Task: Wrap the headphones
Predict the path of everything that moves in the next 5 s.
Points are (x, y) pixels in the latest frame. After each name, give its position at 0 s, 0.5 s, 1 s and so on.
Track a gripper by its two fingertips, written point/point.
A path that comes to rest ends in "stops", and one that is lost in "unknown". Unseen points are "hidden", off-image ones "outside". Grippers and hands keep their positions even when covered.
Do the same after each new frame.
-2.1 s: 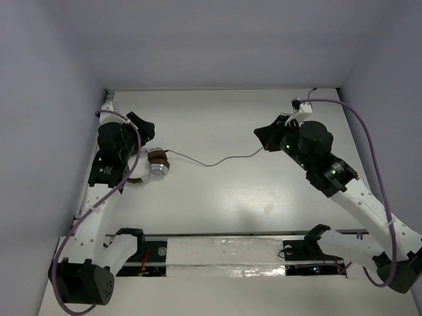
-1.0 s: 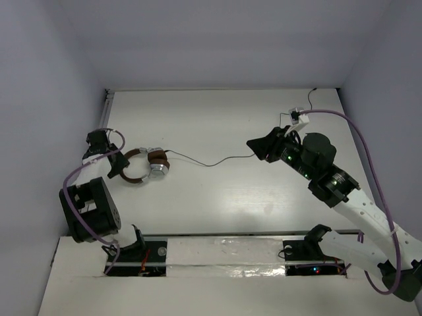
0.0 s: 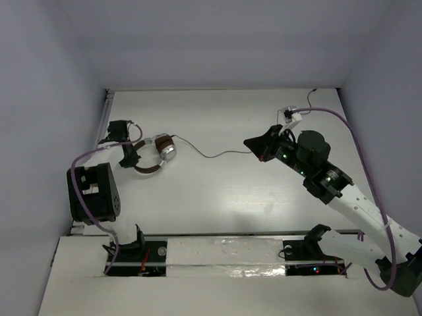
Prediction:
brown and silver wired headphones: (155, 153) (178, 119) (185, 103) (187, 97) (178, 79) (171, 78) (169, 90) (175, 99) (197, 114) (200, 130) (204, 144)
robot's left gripper: (132, 164)/(134, 164) (147, 109)/(149, 108) (162, 103)/(163, 102) (166, 95)/(167, 95) (162, 70)/(163, 70) (154, 70)/(155, 70) (155, 106)/(155, 105) (159, 116)/(160, 114) (176, 126)/(178, 125) (176, 137)/(178, 136) (178, 147)/(180, 147)
robot's right gripper: (244, 141)/(244, 141) (224, 152)/(234, 145) (227, 140)/(240, 130) (222, 140)/(232, 133) (220, 141)/(229, 135) (225, 147)/(225, 147) (226, 166)/(226, 166) (200, 178)/(200, 178) (190, 171)/(190, 171) (201, 153)/(201, 153) (225, 124)/(225, 124)

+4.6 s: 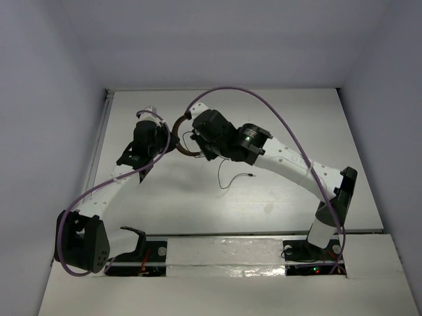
brown and silver wired headphones: (200, 134) (206, 146) (210, 153) (211, 148) (212, 140) (212, 128) (207, 106) (200, 95) (192, 86) (187, 86) (189, 98)
robot's left gripper: (177, 139)/(178, 138) (179, 147)/(181, 146) (186, 149)/(188, 149) (191, 143)/(193, 143) (192, 129)/(193, 130) (191, 115)/(192, 115) (185, 99)/(186, 99) (177, 87)/(178, 86) (172, 84)/(174, 84) (166, 99)/(167, 97) (160, 107)/(162, 106)
robot's right gripper: (205, 146)/(205, 146) (227, 121)/(227, 121) (233, 114)/(233, 114) (237, 122)/(240, 120) (222, 127)/(226, 124) (206, 137)/(210, 133) (208, 158)/(212, 155) (212, 164)/(216, 161) (212, 166)/(212, 166) (203, 184)/(203, 184) (202, 188)/(202, 188)

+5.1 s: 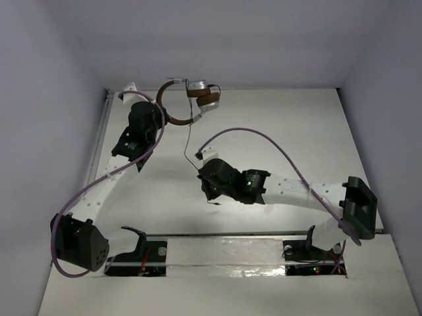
brown and silver wired headphones: (190, 100) (207, 118) (214, 136) (223, 137) (226, 142) (221, 154) (220, 159) (222, 159) (222, 149) (223, 132) (221, 119)
robot's left gripper: (162, 109)/(164, 108) (176, 123)/(178, 122) (185, 137)/(187, 137) (196, 136)/(198, 136) (195, 145)/(197, 145) (195, 150)/(197, 150) (192, 153)/(195, 153) (198, 149)/(200, 149) (199, 138)/(201, 138) (198, 123)/(200, 123) (195, 115)/(196, 114)
robot's right gripper: (202, 188)/(202, 188) (205, 176)/(205, 176) (214, 158)/(214, 158) (199, 173)/(199, 173) (213, 155)/(213, 155) (234, 138)/(234, 138) (245, 129)/(245, 129) (248, 132)/(248, 132) (240, 133)/(241, 132) (231, 138)/(231, 138) (220, 147)/(220, 147)

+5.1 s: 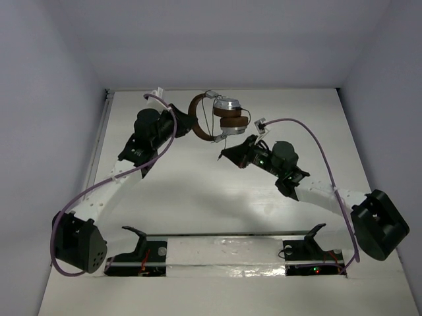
brown and silver wired headphones: (220, 117) (224, 126) (225, 131) (228, 130) (228, 130) (229, 128) (231, 130) (236, 133) (230, 126) (230, 126) (233, 129)
robot's left gripper: (195, 118)/(197, 118) (200, 126)/(201, 126) (198, 136)/(199, 135) (203, 137)/(204, 136) (204, 138)/(206, 137) (205, 138)/(207, 137) (205, 140)/(207, 139) (210, 139)/(211, 138) (202, 134)/(203, 133) (204, 137)/(206, 136) (210, 132)/(211, 131)
robot's right gripper: (221, 151)/(221, 151) (224, 162)/(224, 162) (225, 163)/(225, 163) (233, 147)/(233, 147) (236, 142)/(236, 142) (227, 138)/(227, 138) (216, 142)/(218, 143) (215, 147)/(219, 148) (209, 166)/(220, 167) (247, 162)/(256, 163) (244, 165)/(255, 166)

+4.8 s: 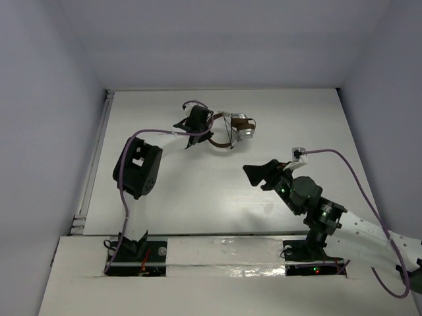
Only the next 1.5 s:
robot's left gripper: (207, 136)/(209, 135) (207, 134)/(214, 132) (186, 125)/(208, 117) (155, 129)/(177, 126)
robot's right gripper: (244, 165)/(255, 166) (251, 164)/(258, 164) (294, 147)/(294, 147) (334, 143)/(343, 148)

